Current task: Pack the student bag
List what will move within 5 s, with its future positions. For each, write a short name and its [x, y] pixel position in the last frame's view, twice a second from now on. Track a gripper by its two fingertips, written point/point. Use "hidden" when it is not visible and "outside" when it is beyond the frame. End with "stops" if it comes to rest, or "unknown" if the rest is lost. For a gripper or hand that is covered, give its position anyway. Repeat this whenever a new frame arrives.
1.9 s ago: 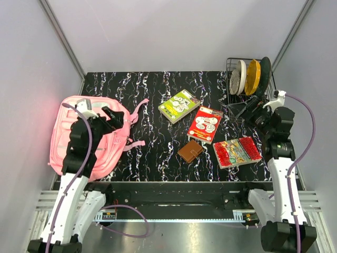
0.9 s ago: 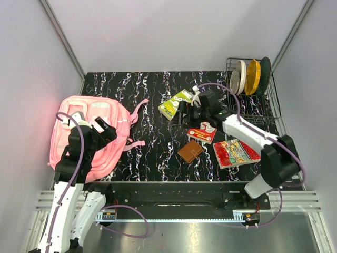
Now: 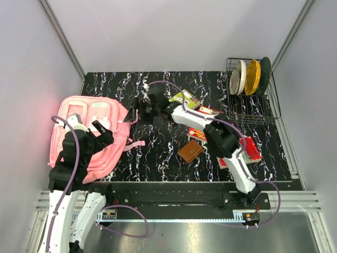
pink backpack: [88, 136] [88, 136] [88, 136] [90, 134] [118, 114] [141, 100] [147, 100] [150, 101] [152, 101] [154, 101] [157, 101]
robot's left gripper: [93, 141]/[111, 131] [90, 142]/[108, 132] [90, 142]/[108, 133] [91, 143]/[108, 133] [98, 144]/[115, 136] [124, 135]/[138, 132] [149, 136]/[163, 137] [160, 136]/[173, 137] [165, 131]/[176, 132] [166, 126]/[173, 126] [164, 123]/[175, 123]
robot's right gripper: [125, 121]/[137, 124] [121, 125]/[133, 127] [123, 125]/[130, 126] [126, 123]/[126, 123] [142, 100]/[142, 100] [169, 103]/[169, 103] [175, 107]/[175, 107] [177, 109]/[177, 109] [178, 110]/[178, 110] stops

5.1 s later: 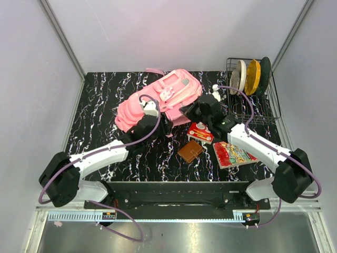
pink backpack: [158, 101] [160, 101] [160, 102] [158, 105] [153, 110] [158, 110] [159, 110] [157, 112] [153, 115] [157, 114] [160, 113]
robot's left gripper: [165, 123]/[172, 122] [168, 121]/[170, 121] [165, 122]/[166, 122] [157, 131]/[157, 132] [159, 140]/[159, 140] [171, 134]/[171, 134] [174, 137]/[174, 137] [165, 138]/[165, 138] [153, 147]/[153, 147] [169, 139]/[169, 139] [171, 140]/[172, 140]
robot's right gripper: [181, 110]/[181, 110] [181, 109]/[181, 109] [181, 110]/[181, 110] [182, 114]/[182, 114] [180, 122]/[189, 130] [183, 124]/[189, 135] [180, 122]/[180, 123] [185, 114]/[185, 114] [184, 109]/[191, 118] [188, 124]/[193, 132] [174, 125]/[177, 131]

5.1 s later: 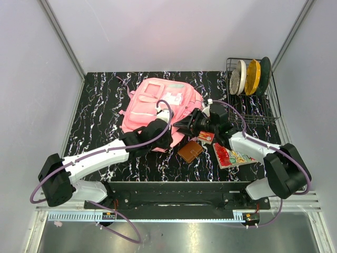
pink backpack: [161, 112] [161, 112] [161, 113] [161, 113] [162, 113] [164, 113] [165, 113] [167, 115] stops
robot's left gripper: [172, 140]/[172, 140] [172, 141]/[172, 141] [172, 141]/[172, 141] [172, 142]/[172, 142] [172, 141]/[172, 142] [163, 140]/[164, 140] [167, 143]/[168, 143] [172, 145]/[172, 145] [174, 151]/[174, 151] [161, 157]/[162, 157] [159, 152]/[159, 153]
robot's right gripper: [174, 125]/[176, 129] [174, 123]/[178, 131] [174, 122]/[178, 130] [175, 123]/[178, 131] [176, 127]/[176, 127] [181, 122]/[181, 122] [184, 122]/[184, 122] [189, 124]/[189, 124] [191, 124]/[191, 124] [194, 123]/[194, 123] [189, 113]/[196, 119]

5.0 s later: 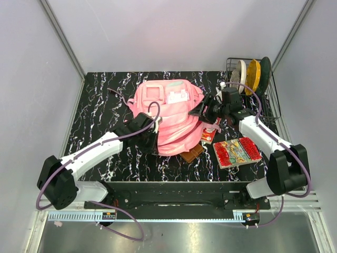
pink backpack: [168, 116] [173, 114] [175, 114] [176, 112] [178, 114] [179, 116] [179, 118] [178, 117] [178, 117] stops
robot's left gripper: [157, 153]/[158, 153] [174, 148]/[174, 148] [178, 148]/[178, 148] [167, 143]/[167, 143] [156, 138]/[156, 138] [144, 136]/[151, 136] [146, 128]/[163, 133] [172, 126]/[187, 138] [182, 123]/[187, 128] [183, 125]/[183, 125] [174, 127]/[174, 127]
robot's right gripper: [190, 113]/[196, 118] [182, 128]/[190, 135] [185, 133]/[185, 133] [194, 123]/[194, 123] [196, 114]/[196, 114] [197, 115]/[197, 115] [189, 118]/[189, 118] [187, 115]/[187, 115] [189, 115]/[189, 115] [188, 114]/[194, 119] [188, 116]/[192, 120]

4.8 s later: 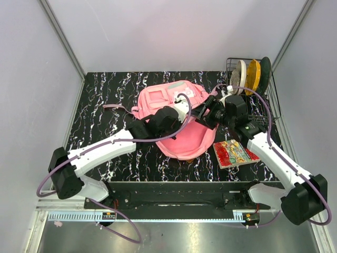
pink backpack: [177, 119] [175, 120] [174, 120] [175, 119] [168, 117] [153, 119] [145, 122] stops
robot's left gripper: [178, 126]/[178, 126] [172, 127]/[177, 131] [180, 126]/[189, 136] [181, 127]/[186, 133] [171, 134]/[171, 134] [143, 129]/[143, 129] [129, 128]/[129, 128] [138, 121]/[156, 123] [186, 115]/[201, 125] [219, 123]/[229, 134] [224, 135]/[232, 144]
robot's right gripper: [188, 113]/[196, 119] [189, 120]/[189, 120] [189, 121]/[189, 121] [192, 122]/[192, 122] [195, 116]/[205, 125] [207, 128]/[217, 138] [203, 130]/[213, 139] [222, 132]/[233, 146] [237, 144]/[244, 161] [238, 155]/[243, 174] [236, 159]/[240, 177]

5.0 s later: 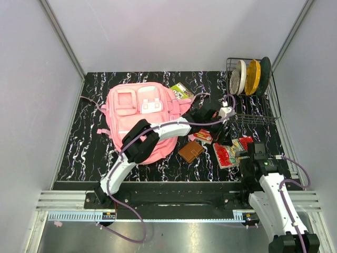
red book with colorful illustration: [237, 152] [237, 152] [237, 152] [236, 151] [236, 151] [235, 142] [225, 136] [213, 132] [210, 130] [204, 130] [188, 116]
robot's left gripper: [224, 135]/[232, 145] [222, 139]/[231, 147] [223, 142]/[230, 149] [222, 142]/[229, 149] [220, 144]/[227, 151] [221, 130]/[229, 139] [213, 126]/[222, 134] [207, 120]/[215, 127] [203, 118]/[209, 123] [207, 116]/[210, 119] [194, 110]/[196, 111]
robot's right gripper: [236, 158]/[240, 177] [236, 156]/[240, 174] [234, 153]/[237, 168] [235, 160]/[236, 162] [237, 159]/[237, 159] [241, 146]/[241, 146] [229, 143]/[229, 143] [220, 138]/[220, 138] [218, 138]/[218, 138] [215, 138]/[215, 138] [211, 127]/[219, 132]

